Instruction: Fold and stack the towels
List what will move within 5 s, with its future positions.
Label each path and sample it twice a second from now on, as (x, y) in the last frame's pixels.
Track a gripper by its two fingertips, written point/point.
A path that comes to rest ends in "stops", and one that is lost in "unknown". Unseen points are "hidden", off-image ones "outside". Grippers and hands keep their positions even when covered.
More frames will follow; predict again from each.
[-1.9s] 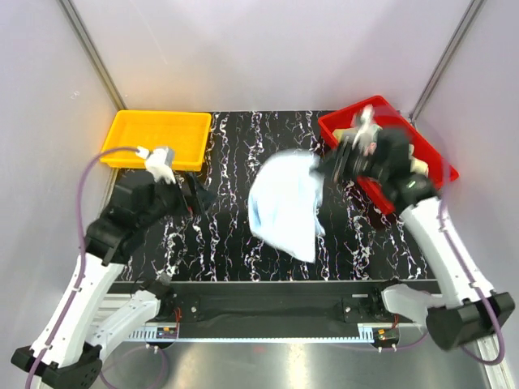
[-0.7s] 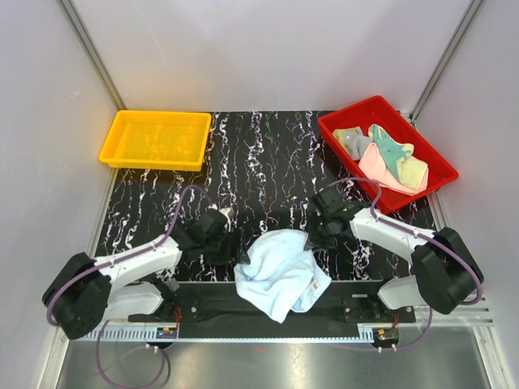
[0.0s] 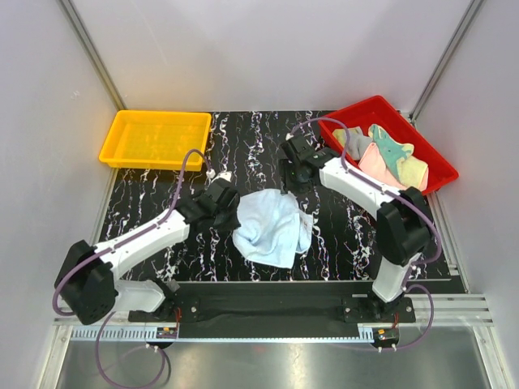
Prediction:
light blue towel: (272, 227) (267, 227) (254, 225) (256, 224) (257, 224) (257, 224) (262, 221) (256, 220) (250, 220) (247, 219) (245, 219)
robot's left gripper: (238, 223)/(238, 223) (231, 228)/(231, 228) (207, 210)/(219, 208) (257, 237)/(266, 243) (273, 259)/(280, 266) (270, 259)/(278, 264) (258, 246)/(258, 246) (215, 223)/(215, 223) (191, 213)/(191, 213) (188, 204)/(188, 204) (189, 200)/(189, 200)
robot's right gripper: (282, 193)/(297, 193) (296, 247)/(308, 249) (277, 247)/(288, 250) (307, 207)/(318, 212) (314, 205)/(325, 211) (315, 204)/(326, 210) (309, 203)/(321, 208) (281, 195)/(293, 196) (272, 186)/(285, 184) (276, 204)/(285, 199) (276, 212)/(286, 205)

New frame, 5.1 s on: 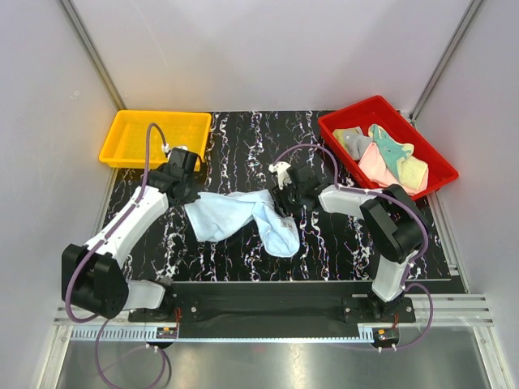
light blue towel: (245, 219) (244, 218) (244, 213) (250, 179) (280, 152) (296, 179) (275, 161) (275, 136) (248, 187) (207, 244) (220, 246)
robot's left gripper: (189, 199)/(189, 199) (191, 201)/(191, 201) (192, 200)/(192, 200) (193, 138)/(193, 138) (207, 116)/(207, 116) (197, 120)/(197, 120) (208, 88)/(208, 88) (189, 98)/(189, 98) (177, 148)/(177, 148) (225, 156)/(225, 156) (213, 184)/(213, 184)
robot's right gripper: (275, 212)/(285, 205) (272, 207)/(280, 201) (274, 199)/(274, 199) (291, 115)/(291, 115) (354, 108)/(354, 108) (403, 134)/(403, 134) (334, 61)/(334, 61) (351, 75)/(351, 75) (404, 151)/(404, 151) (288, 169)/(300, 163) (261, 205)/(272, 205)

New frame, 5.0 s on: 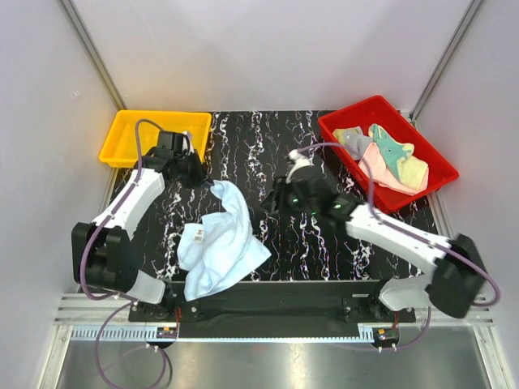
light blue towel: (221, 246) (222, 244) (223, 241) (223, 241) (223, 241) (222, 241) (222, 241) (225, 243) (234, 210) (251, 173) (277, 175)
robot's left gripper: (213, 184)/(213, 184) (211, 167)/(211, 167) (217, 170)/(217, 170) (217, 163)/(217, 163) (215, 166)/(215, 166) (215, 167)/(215, 167) (215, 169)/(215, 169) (211, 169)/(211, 169) (205, 148)/(205, 148) (199, 98)/(199, 98) (181, 114)/(181, 114)
robot's right gripper: (261, 205)/(272, 205) (237, 217)/(247, 216) (265, 199)/(273, 199) (202, 200)/(213, 198) (194, 212)/(204, 209) (192, 221)/(202, 216) (199, 221)/(208, 217) (216, 219)/(216, 219) (256, 178)/(256, 178) (324, 110)/(324, 110) (367, 139)/(367, 139)

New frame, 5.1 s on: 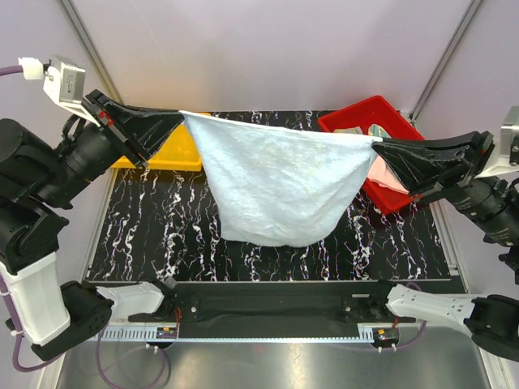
light blue towel: (283, 176) (287, 174) (279, 192) (277, 180) (274, 164) (272, 159) (273, 175) (274, 185) (275, 191) (278, 195) (278, 195)
robot's left gripper: (180, 111)/(180, 111) (193, 99)/(193, 99) (151, 124)/(151, 124) (182, 59)/(182, 59) (210, 68)/(210, 68) (218, 79)/(218, 79) (222, 125)/(222, 125) (225, 151)/(225, 151) (229, 183)/(229, 183) (218, 210)/(226, 211) (231, 213)/(238, 212)
robot's right gripper: (368, 137)/(368, 137) (374, 119)/(374, 119) (386, 158)/(386, 158) (361, 48)/(361, 48) (325, 52)/(325, 52) (315, 72)/(315, 72) (317, 116)/(317, 116) (322, 147)/(322, 147) (325, 174)/(325, 174) (328, 194)/(336, 194) (327, 213)/(334, 216)

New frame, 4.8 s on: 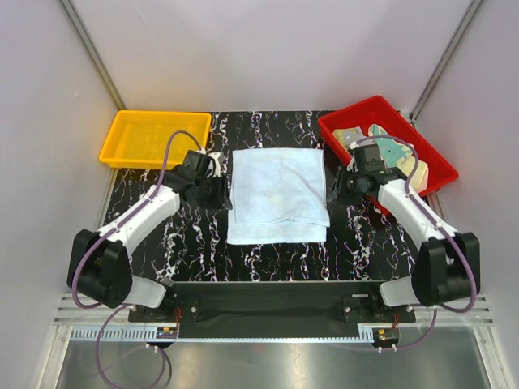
robot's left gripper: (223, 207)/(231, 207) (235, 220)/(241, 218) (236, 220)/(241, 219) (238, 219)/(238, 219) (234, 217)/(234, 217) (234, 217)/(234, 217) (233, 219)/(236, 219) (236, 219)/(236, 219) (234, 211)/(234, 211) (225, 210)/(225, 210) (225, 233)/(225, 233)
robot's right gripper: (328, 199)/(336, 201) (326, 219)/(334, 222) (324, 218)/(331, 222) (327, 221)/(328, 221) (328, 219)/(328, 219) (326, 219)/(326, 219) (326, 219)/(326, 219) (326, 218)/(326, 218) (326, 209)/(326, 209) (328, 208)/(328, 208) (320, 233)/(320, 233)

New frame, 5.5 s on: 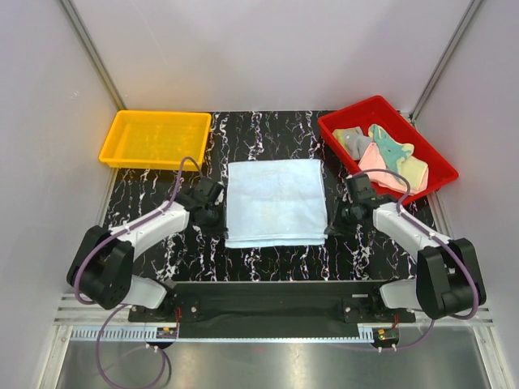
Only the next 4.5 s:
robot's left gripper: (227, 237)/(227, 237) (228, 249)/(229, 249) (219, 181)/(233, 181) (218, 161)/(230, 164) (223, 163)/(233, 167) (223, 167)/(232, 172) (224, 171)/(232, 174) (225, 154)/(230, 156) (230, 174)/(233, 175) (225, 168)/(231, 171)
robot's right gripper: (326, 232)/(326, 232) (325, 241)/(328, 242) (314, 187)/(327, 189) (308, 171)/(318, 167) (312, 167)/(319, 163) (311, 168)/(316, 164) stops

